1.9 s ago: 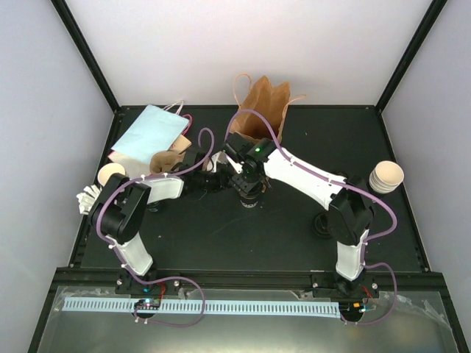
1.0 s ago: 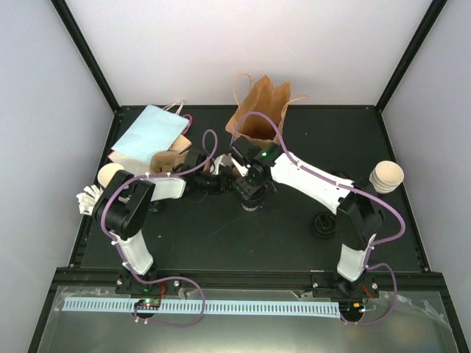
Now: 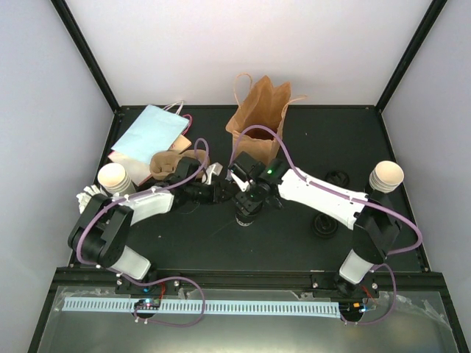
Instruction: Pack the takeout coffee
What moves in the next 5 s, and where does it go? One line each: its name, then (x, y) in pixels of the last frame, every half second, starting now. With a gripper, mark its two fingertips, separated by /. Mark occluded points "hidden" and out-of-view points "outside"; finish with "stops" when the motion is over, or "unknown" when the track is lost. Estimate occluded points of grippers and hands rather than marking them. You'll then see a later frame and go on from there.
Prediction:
left gripper: (237, 187)/(235, 202) (232, 190)/(230, 205) (230, 194)/(228, 209) (235, 200)/(232, 216) (241, 206)/(237, 221) (248, 210)/(244, 224) (253, 216)/(238, 221) (255, 217)/(232, 219) (255, 216)/(232, 218) (253, 215)/(234, 217) (253, 215)/(236, 217)
right gripper: (235, 204)/(253, 213) (233, 207)/(250, 217) (232, 205)/(246, 219) (247, 194)/(256, 211) (258, 187)/(264, 206) (264, 188)/(268, 207) (277, 184)/(278, 203) (283, 183)/(285, 202) (285, 183)/(286, 202) (283, 184)/(285, 203) (277, 188)/(280, 207)

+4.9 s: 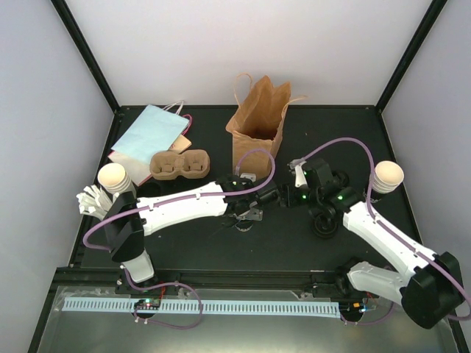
right gripper: (278, 188)/(280, 207) (273, 193)/(276, 210) (268, 197)/(273, 213) (266, 201)/(271, 216) (266, 204)/(270, 219) (265, 205)/(269, 220) (264, 204)/(268, 218) (263, 201)/(267, 215) (262, 197)/(265, 211) (260, 194)/(264, 208) (260, 193)/(263, 207)

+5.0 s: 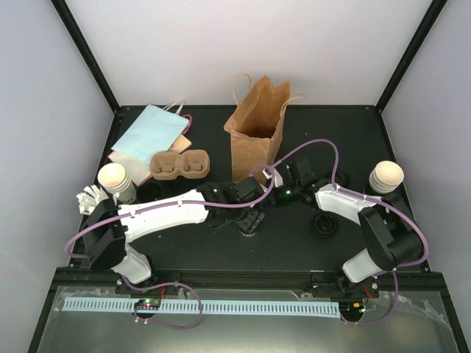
black lidded coffee cup: (248, 220) (250, 220) (252, 220) (252, 221) (252, 223) (251, 223) (243, 218) (240, 217) stops
left gripper: (258, 216)/(240, 224) (260, 216)/(243, 225) (262, 216)/(245, 226) (263, 218)/(246, 228) (263, 219)/(246, 229) (264, 220)/(248, 232) (267, 218)/(253, 235) (264, 212)/(252, 230) (241, 199)/(234, 217) (222, 191)/(220, 209) (221, 198)/(219, 215)
right gripper: (260, 193)/(263, 207) (265, 194)/(268, 209) (277, 193)/(280, 210) (274, 198)/(277, 215) (270, 203)/(274, 219) (267, 208)/(272, 223) (268, 209)/(274, 225) (267, 207)/(272, 223) (261, 202)/(267, 217) (250, 203)/(258, 218) (235, 207)/(246, 223)

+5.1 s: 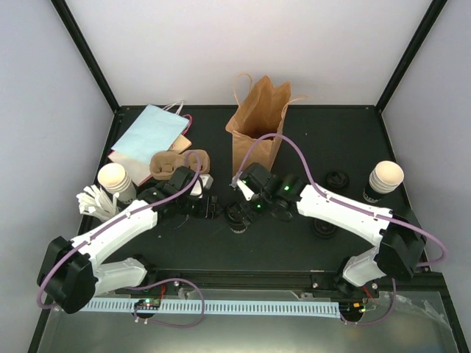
black lidded coffee cup: (237, 216) (239, 216) (240, 216) (241, 216) (242, 216) (244, 215) (244, 215) (244, 215) (244, 211) (254, 196) (268, 186)
left gripper: (222, 201)/(220, 217) (228, 201)/(226, 217) (229, 201)/(227, 217) (230, 200)/(228, 216) (232, 198)/(229, 214) (235, 195)/(231, 210) (235, 194)/(232, 210) (233, 193)/(230, 208) (223, 181)/(221, 198) (225, 155)/(222, 172) (245, 120)/(242, 135)
right gripper: (231, 207)/(243, 224) (228, 213)/(241, 229) (228, 212)/(242, 228) (230, 213)/(244, 228) (232, 213)/(246, 227) (234, 211)/(249, 225) (235, 210)/(251, 222) (235, 210)/(252, 221) (236, 206)/(252, 218) (248, 189)/(262, 205) (264, 178)/(275, 196)

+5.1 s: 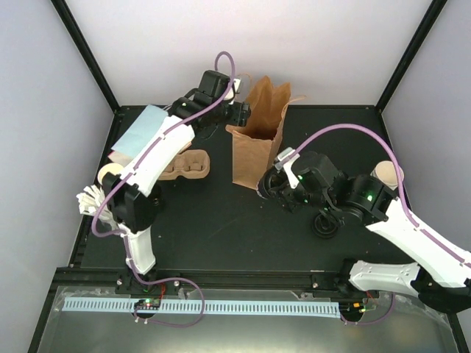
black lidded coffee cup: (272, 184) (282, 207) (287, 216) (290, 209) (296, 200) (294, 202) (292, 204) stops
brown paper bag: (258, 131) (263, 136) (272, 149) (270, 147) (264, 126) (255, 124) (245, 123) (233, 121) stops
left gripper: (250, 110)/(247, 125) (246, 132)/(243, 143) (246, 162)/(243, 168) (245, 153)/(242, 161) (251, 121)/(248, 132) (247, 110)/(244, 124) (238, 107)/(235, 124) (215, 125)/(212, 144) (201, 154)/(199, 172) (206, 161)/(203, 176) (212, 158)/(209, 173)
right gripper: (269, 175)/(279, 194) (279, 198)/(289, 217) (282, 208)/(293, 225) (286, 201)/(295, 219) (291, 192)/(297, 211) (289, 193)/(294, 212) (285, 194)/(290, 214) (283, 193)/(288, 213) (282, 187)/(287, 207) stops

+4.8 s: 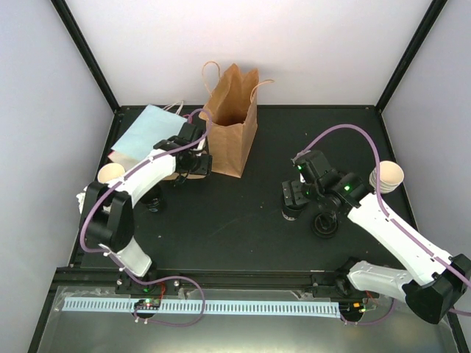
left gripper: (211, 160)/(208, 174) (212, 157)/(209, 172) (212, 156)/(208, 171) (207, 154)/(204, 169) (202, 153)/(199, 168) (203, 154)/(199, 169) (206, 157)/(203, 171) (203, 160)/(201, 172) stops

